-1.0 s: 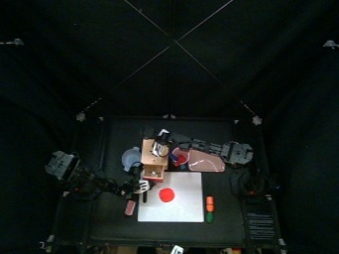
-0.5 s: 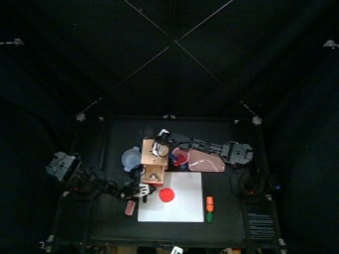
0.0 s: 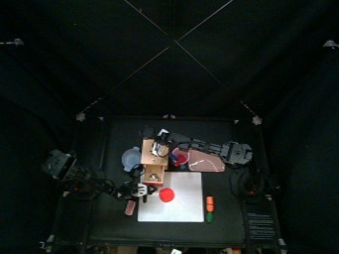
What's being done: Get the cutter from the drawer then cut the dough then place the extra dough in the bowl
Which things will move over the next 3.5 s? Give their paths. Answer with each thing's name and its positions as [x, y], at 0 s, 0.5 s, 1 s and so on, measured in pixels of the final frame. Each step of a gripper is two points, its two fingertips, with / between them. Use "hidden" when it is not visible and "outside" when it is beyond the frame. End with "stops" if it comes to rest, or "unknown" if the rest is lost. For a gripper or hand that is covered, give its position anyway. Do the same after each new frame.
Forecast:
metal cookie cutter: [154, 177] [154, 177] [154, 177] [154, 177] [154, 177] [154, 177] [158, 176] [175, 185]
left gripper: [155, 187]/[154, 190] [148, 188]/[147, 194] [140, 189]/[139, 196] [137, 189]/[135, 197] stops
right gripper: [156, 156]/[159, 148] [154, 159]/[157, 151] [155, 170]/[156, 161] [154, 177]/[155, 171] [154, 178]/[155, 173] [154, 179]/[155, 174] [158, 176]/[159, 173] [176, 184]/[176, 181]

